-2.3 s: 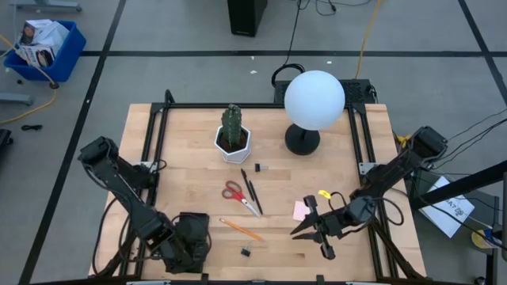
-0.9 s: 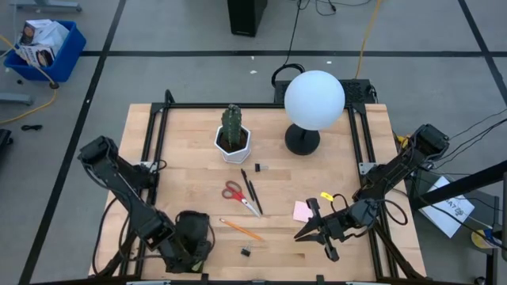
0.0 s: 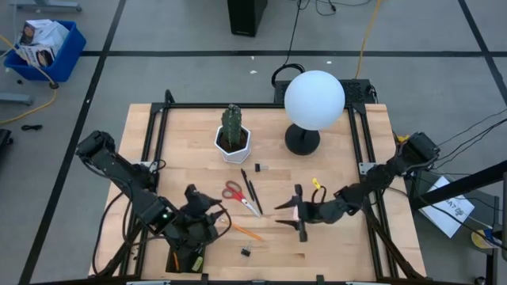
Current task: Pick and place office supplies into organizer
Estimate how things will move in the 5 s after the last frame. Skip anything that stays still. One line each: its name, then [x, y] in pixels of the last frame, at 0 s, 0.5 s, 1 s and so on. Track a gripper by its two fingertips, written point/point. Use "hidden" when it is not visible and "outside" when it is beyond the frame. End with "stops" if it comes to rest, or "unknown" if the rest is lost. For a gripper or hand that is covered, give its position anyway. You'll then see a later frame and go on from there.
pink sticky note pad: [303, 211] [303, 211] [303, 211] [303, 211] [300, 209] [299, 204] stops
robot's left gripper: [223, 200]/[227, 209] [230, 204]/[234, 213] [234, 203]/[238, 212] [237, 204]/[241, 213] [237, 205]/[241, 213] [238, 205]/[242, 213] [247, 199]/[251, 207] [259, 199]/[263, 207] [267, 199]/[270, 204] stops
robot's right gripper: [275, 221]/[274, 210] [287, 222]/[287, 212] [302, 235]/[301, 225] [306, 226]/[305, 217] [307, 213]/[307, 210] [304, 210]/[304, 210] [299, 213]/[299, 213] [300, 217]/[301, 214] [304, 214]/[308, 207] [310, 208]/[315, 203] [302, 209]/[306, 206]

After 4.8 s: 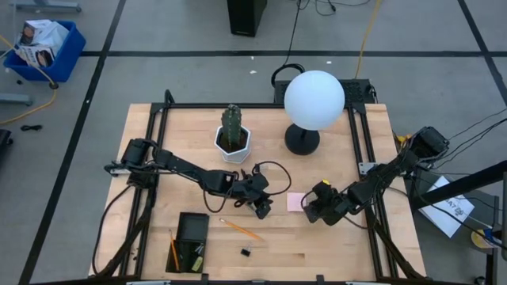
pink sticky note pad: [296, 202] [294, 202] [293, 202] [292, 201] [285, 199] [279, 201] [278, 201] [278, 202] [276, 202] [276, 201] [272, 197]
black pen: [247, 184] [247, 184] hidden hidden hidden hidden hidden [258, 184] stops
robot's left gripper: [269, 196]/[272, 201] [269, 198]/[272, 204] [270, 200]/[274, 203] [274, 201]/[278, 203] [276, 202]/[280, 204] [276, 204]/[280, 206] [274, 210]/[277, 212] [271, 205]/[273, 209] [273, 215]/[275, 220] [276, 222]/[277, 228] [275, 234]/[275, 240]
robot's right gripper: [304, 210]/[309, 207] [299, 208]/[303, 206] [297, 208]/[301, 206] [295, 208]/[299, 206] [288, 204]/[292, 202] [281, 209]/[281, 209] [284, 215]/[284, 215] [280, 209]/[280, 208] [282, 216]/[282, 207] [284, 216]/[281, 207] [285, 205]/[281, 198]

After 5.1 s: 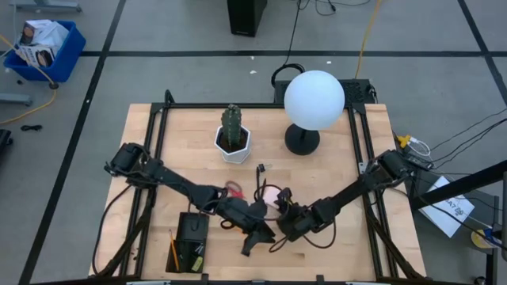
pink sticky note pad: [271, 196] [283, 190] [285, 203] [288, 207] [288, 211] [286, 211] [284, 213] [282, 216] [280, 219] [257, 230] [231, 224]
robot's left gripper: [275, 237]/[275, 242] [273, 242]/[272, 248] [276, 229]/[277, 234] [273, 213]/[276, 215] [278, 202]/[282, 202] [274, 204]/[278, 205] [280, 204]/[284, 205] [281, 205]/[284, 206] [278, 217]/[278, 217] [257, 228]/[257, 228] [231, 221]/[231, 221]
robot's right gripper: [285, 203]/[283, 197] [287, 198]/[287, 198] [291, 207]/[291, 207] [296, 214]/[296, 214] [297, 218]/[297, 218] [296, 216]/[296, 216] [296, 216]/[296, 216] [294, 218]/[294, 218] [292, 225]/[292, 223] stops

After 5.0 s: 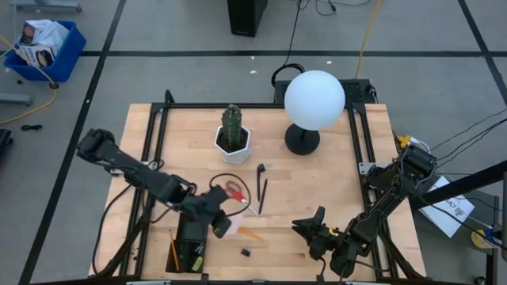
pink sticky note pad: [231, 224] [216, 224] [201, 225] [195, 224] stops
robot's left gripper: [231, 221]/[231, 221] [212, 218]/[212, 218] [198, 224]/[198, 224] [194, 222]/[194, 222] [195, 220]/[195, 220] [192, 222]/[194, 223] [195, 219]/[197, 219] [212, 211]/[213, 212] [225, 192]/[225, 196] [227, 179]/[226, 189] [226, 181]/[224, 194]
robot's right gripper: [292, 227]/[293, 223] [292, 223]/[293, 218] [291, 221]/[292, 217] [291, 222]/[292, 218] [291, 222]/[292, 218] [291, 222]/[292, 218] [291, 222]/[292, 218] [284, 227]/[285, 222] [267, 237]/[267, 229] [260, 248]/[260, 239] [256, 241]/[258, 232]

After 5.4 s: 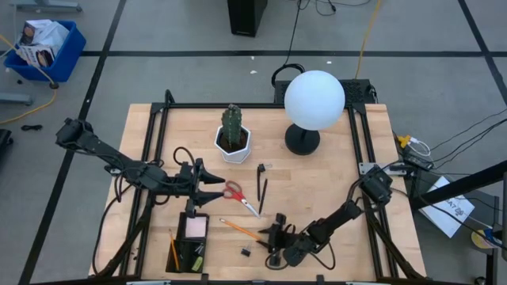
orange pencil: [242, 230] [242, 230] [240, 231] [250, 225] [252, 223] [252, 223] [252, 223] [252, 222] [251, 223] [256, 227] [254, 227]
robot's right gripper: [256, 242]/[258, 233] [255, 237]/[256, 230] [258, 229]/[258, 229] [259, 228]/[259, 228] [261, 228]/[261, 228] [261, 232]/[262, 225] [265, 229]/[267, 222] [268, 227]/[268, 225] [266, 227]/[266, 227] stops

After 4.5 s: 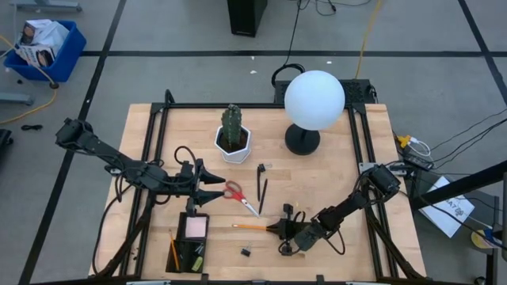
orange pencil: [256, 227] [254, 227] [251, 221] [250, 209] [246, 200] [242, 194] [240, 191] [239, 194] [239, 197] [229, 205] [213, 215]
robot's left gripper: [226, 181]/[225, 193] [226, 181]/[225, 193] [226, 185]/[225, 195] [225, 187]/[225, 197] [225, 186]/[225, 195] [225, 186]/[225, 195] [225, 184]/[225, 194] [225, 188]/[225, 191] [225, 191]/[225, 192] [219, 202]/[219, 203] [203, 205]/[203, 206]
robot's right gripper: [266, 230]/[266, 229] [264, 229]/[265, 229] [264, 222]/[264, 222] [265, 210]/[265, 210] [261, 203]/[261, 202] [257, 197]/[257, 196] [255, 193]/[255, 192] [254, 193]/[254, 193] [254, 196]/[254, 193] [260, 224]/[260, 214] [271, 231]/[272, 221]

